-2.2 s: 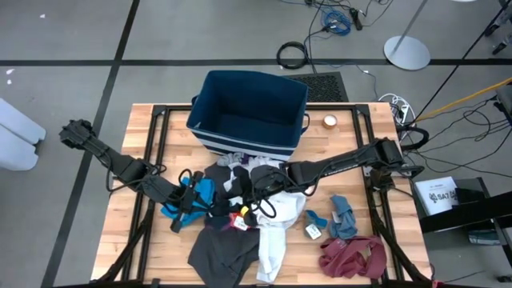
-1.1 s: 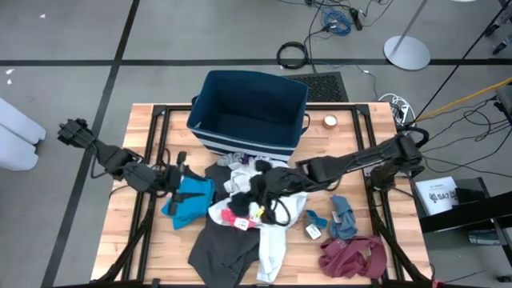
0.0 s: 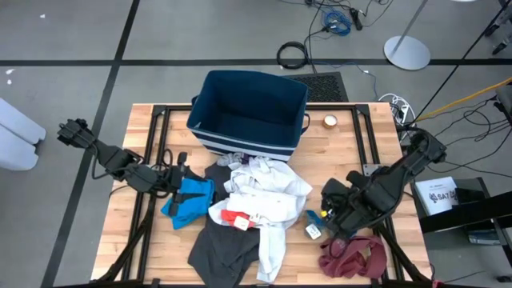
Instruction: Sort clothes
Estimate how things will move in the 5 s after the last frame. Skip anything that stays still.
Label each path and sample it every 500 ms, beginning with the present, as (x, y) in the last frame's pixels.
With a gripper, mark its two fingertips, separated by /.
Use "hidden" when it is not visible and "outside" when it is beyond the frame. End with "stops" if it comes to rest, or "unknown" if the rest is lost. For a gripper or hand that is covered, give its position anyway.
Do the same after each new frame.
gray and purple socks: (233, 161) (233, 161) (233, 161) (233, 161) (233, 161) (233, 161) (233, 161) (237, 170) (241, 183) stops
robot's left gripper: (209, 182)/(207, 195) (210, 183)/(208, 196) (210, 182)/(208, 195) (210, 160)/(213, 171) (219, 156)/(224, 166) (226, 158)/(229, 167) (228, 166)/(228, 166) (226, 173)/(226, 173) (229, 185)/(229, 185) (229, 185)/(229, 185) (229, 187)/(228, 191)
robot's right gripper: (330, 200)/(330, 200) (332, 209)/(333, 208) (334, 217)/(339, 210) (302, 198)/(307, 189) (290, 195)/(293, 185) (290, 196)/(293, 186) (285, 184)/(289, 174) (277, 181)/(280, 171) (259, 190)/(261, 179) (244, 194)/(245, 183) (245, 186)/(245, 186)

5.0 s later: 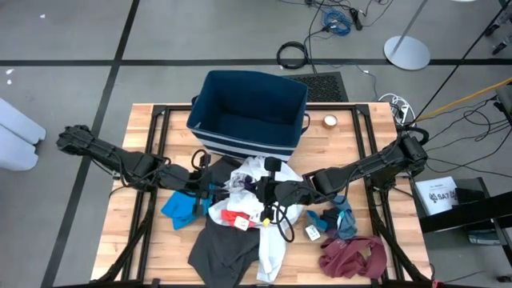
gray and purple socks: (242, 183) (253, 182) hidden hidden hidden hidden (347, 178) (341, 176) (335, 174) stops
robot's left gripper: (229, 187)/(228, 191) (224, 175)/(224, 188) (220, 171)/(220, 184) (220, 171)/(220, 184) (220, 171)/(220, 184) (219, 172)/(219, 185) (219, 172)/(219, 185) (219, 173)/(219, 186) (217, 192)/(214, 203) (231, 212)/(226, 223) (236, 214)/(231, 223)
robot's right gripper: (245, 186)/(245, 186) (259, 184)/(259, 184) (304, 197)/(304, 197) (329, 189)/(329, 189) (326, 174)/(326, 174) (337, 173)/(337, 173) (352, 175)/(353, 173) (336, 178)/(339, 171) (305, 195)/(308, 188) (286, 194)/(289, 185) (286, 192)/(289, 184)

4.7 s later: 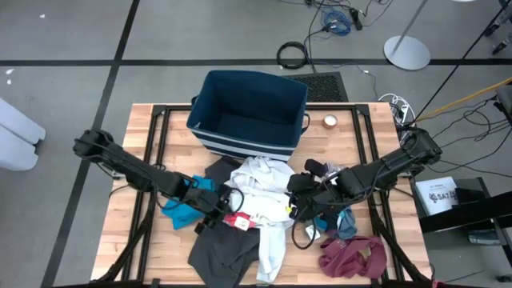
red socks with tag: (238, 219) (240, 220) (238, 220) (230, 220) (233, 215) (235, 215) (239, 213) (264, 194) hidden hidden hidden
robot's left gripper: (234, 215)/(228, 225) (235, 215)/(232, 220) (231, 214)/(230, 215) (222, 216)/(221, 216) (223, 212)/(223, 212) (226, 211)/(226, 212) (231, 211)/(230, 216) (224, 194)/(223, 203) stops
robot's right gripper: (286, 192)/(289, 184) (286, 192)/(289, 184) (273, 199)/(275, 190) (258, 214)/(258, 203) (251, 217)/(250, 207) (245, 219)/(244, 209) (247, 211)/(247, 211) (279, 196)/(279, 196) (325, 189)/(325, 189) (337, 189)/(337, 189) (332, 196)/(334, 193)

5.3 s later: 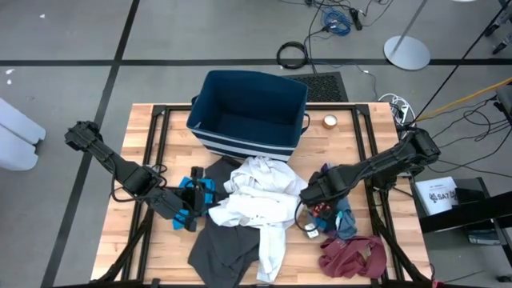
bright blue garment: (189, 202) (189, 202) (189, 202) (189, 202) (190, 201) (193, 198) (201, 195) (213, 197) (218, 200) stops
robot's left gripper: (222, 194)/(221, 203) (214, 188)/(214, 197) (200, 200)/(201, 208) (201, 203)/(201, 211) (203, 206)/(204, 212) (202, 204)/(202, 204) (204, 195)/(204, 196) (212, 200)/(212, 200) (218, 204)/(218, 204) stops
robot's right gripper: (331, 199)/(335, 193) (304, 189)/(308, 182) (274, 194)/(275, 185) (278, 195)/(278, 185) (277, 195)/(278, 186) (277, 195)/(278, 186) (277, 195)/(278, 186) (264, 198)/(264, 189) (235, 207)/(234, 198) (232, 209)/(231, 198) (232, 210)/(230, 189)

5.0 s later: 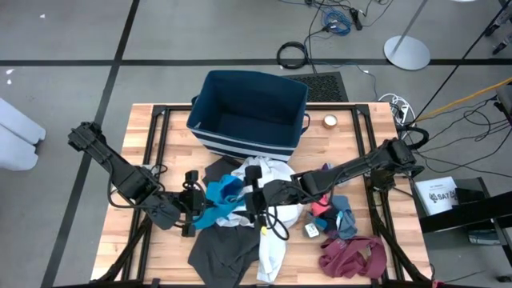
bright blue garment: (218, 201) (219, 201) (223, 201) (271, 180) (319, 160) (310, 166) (330, 153) (332, 139) (331, 140) (321, 149) (321, 149)
robot's left gripper: (218, 204)/(218, 204) (218, 208)/(218, 208) (215, 201)/(214, 208) (204, 179)/(206, 188) (205, 175)/(208, 184) stops
robot's right gripper: (232, 210)/(230, 189) (230, 203)/(229, 191) (242, 191)/(242, 190) (294, 174)/(295, 173) (334, 142)/(334, 142) (331, 163)/(331, 163) (342, 142)/(342, 141) (351, 130)/(351, 129) (342, 130)/(343, 130) (324, 148)/(324, 148) (326, 147)/(330, 145)

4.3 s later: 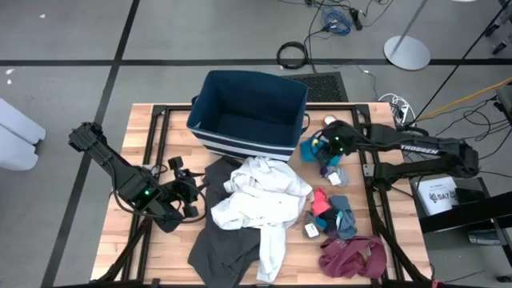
robot's left gripper: (206, 173)/(209, 182) (206, 174)/(209, 183) (207, 176)/(210, 185) (211, 184)/(213, 193) (220, 200)/(221, 209) (231, 203)/(231, 213) (241, 197)/(239, 207) (246, 199)/(243, 207) (247, 203)/(246, 205) stops
robot's right gripper: (319, 149)/(319, 149) (327, 146)/(329, 145) (324, 149)/(331, 145) (324, 136)/(332, 132) (320, 152)/(327, 146) (300, 174)/(305, 165) (290, 186)/(294, 177) (288, 192)/(292, 182) (288, 192)/(292, 182) (289, 195)/(292, 185) (286, 208)/(286, 196)

